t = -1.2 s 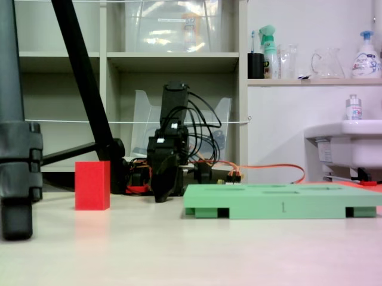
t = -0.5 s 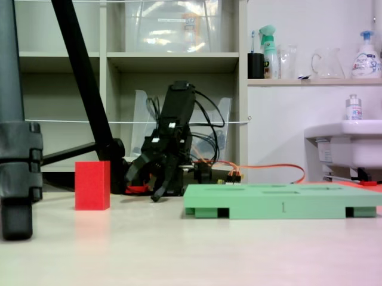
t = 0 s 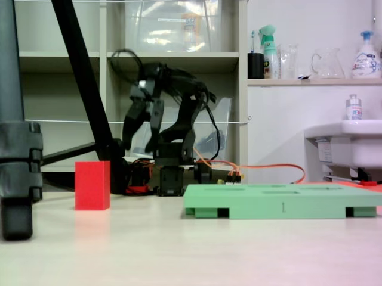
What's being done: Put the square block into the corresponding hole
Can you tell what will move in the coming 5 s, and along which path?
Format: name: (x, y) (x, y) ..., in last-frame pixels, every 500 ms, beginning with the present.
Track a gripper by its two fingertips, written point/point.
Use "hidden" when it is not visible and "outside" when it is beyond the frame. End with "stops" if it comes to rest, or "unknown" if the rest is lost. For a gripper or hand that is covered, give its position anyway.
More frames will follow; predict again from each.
red square block: (93, 185) (93, 185) (93, 185) (97, 185) (108, 172) (172, 121) (246, 134) (268, 148) (277, 157) (282, 164) (281, 168)
gripper: (129, 154)/(141, 156) (89, 131)/(129, 133) (76, 168)/(117, 168) (86, 187)/(113, 187) (95, 182)/(117, 182) (146, 119)/(169, 118) (239, 128)/(263, 124) (257, 152)/(281, 146) (266, 163)/(291, 156) (268, 166)/(293, 158) (262, 165)/(287, 159)

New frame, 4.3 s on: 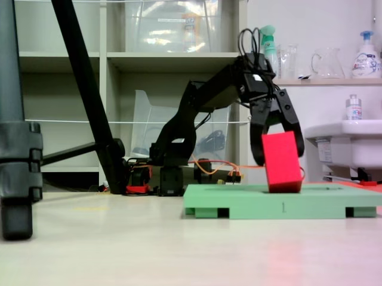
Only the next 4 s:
red square block: (282, 163) (281, 166) (280, 170) (280, 176) (281, 187) stops
gripper: (268, 166)/(293, 158) (263, 164)/(288, 159) (264, 178)/(288, 174) (268, 187)/(294, 182) (251, 161)/(287, 155) (137, 58)/(173, 62) (113, 66)/(142, 84) (140, 154)/(148, 175) (151, 188)/(156, 204)

